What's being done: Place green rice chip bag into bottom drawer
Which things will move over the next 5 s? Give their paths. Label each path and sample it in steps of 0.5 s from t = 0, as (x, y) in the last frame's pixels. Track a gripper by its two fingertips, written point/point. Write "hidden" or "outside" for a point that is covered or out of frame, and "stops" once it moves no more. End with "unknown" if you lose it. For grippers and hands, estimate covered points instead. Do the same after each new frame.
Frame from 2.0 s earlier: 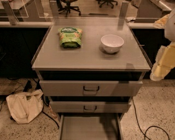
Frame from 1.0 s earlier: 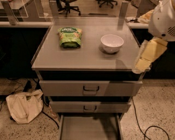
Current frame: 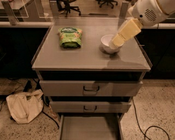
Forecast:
robot gripper with yellow padded fingers: (112, 47)/(111, 45) (109, 39)/(108, 37) (109, 41)/(109, 39) (108, 41)/(107, 38) (101, 32)/(100, 30) (91, 29)/(90, 27) (82, 30)/(81, 28) (81, 31)/(80, 28) (79, 31)/(78, 29) (76, 34)/(75, 32) (72, 36)/(72, 34)

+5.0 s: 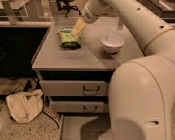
green rice chip bag: (70, 37) (70, 37) (70, 37) (70, 37) (71, 36) (71, 35) (71, 35) (72, 35) (72, 35) (73, 39) (74, 42)
robot gripper with yellow padded fingers: (72, 36)/(72, 34) (70, 39)/(69, 37) (68, 42)/(67, 39) (67, 43)/(67, 40) (68, 42)/(68, 39) (69, 41)/(70, 37) (69, 40)/(71, 37) (71, 39)/(72, 36) (72, 38)/(73, 35) (75, 42)/(77, 37) (78, 45)/(80, 39)

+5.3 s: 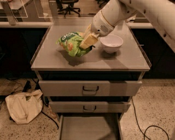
green rice chip bag: (75, 44) (80, 51) (87, 59) (88, 60) (90, 62) (94, 71) (98, 79) (98, 82) (99, 85) (100, 97) (101, 104)
robot gripper with yellow padded fingers: (81, 47)/(82, 40) (85, 56)/(89, 46) (90, 65)/(95, 56) (89, 67)/(95, 57) (89, 68)/(95, 59) (91, 78)/(97, 68) (94, 88)/(100, 77) (94, 93)/(100, 83) (95, 99)/(101, 88) (96, 107)/(101, 97) (96, 112)/(101, 103)

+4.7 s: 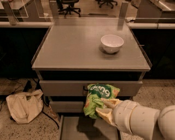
green rice chip bag: (101, 100) (101, 106) (101, 112) (101, 117) (100, 118) (101, 120) (103, 124) (103, 127) stops
robot gripper with yellow padded fingers: (96, 109)/(101, 100) (96, 114)/(101, 105) (97, 118)/(102, 110) (97, 122)/(102, 114) (97, 122)/(102, 115) (97, 123)/(102, 118) (99, 126)/(104, 121) (100, 129)/(105, 124) (100, 129)/(105, 125) (102, 129)/(106, 125) (102, 129)/(107, 126)

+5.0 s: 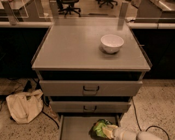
green rice chip bag: (104, 129) (102, 128) (98, 124) (98, 124) (99, 124) (100, 124) (100, 124) (101, 124) (100, 125) (100, 127) (99, 129)
robot gripper with yellow padded fingers: (102, 129)/(107, 126) (101, 127)/(105, 124) (98, 123)/(102, 120) (98, 123)/(102, 120) (98, 123)/(103, 120) (99, 123)/(103, 120) (100, 122)/(104, 120) (100, 123)/(104, 120) (99, 123)/(104, 120) (98, 123)/(105, 120) (97, 123)/(106, 119)

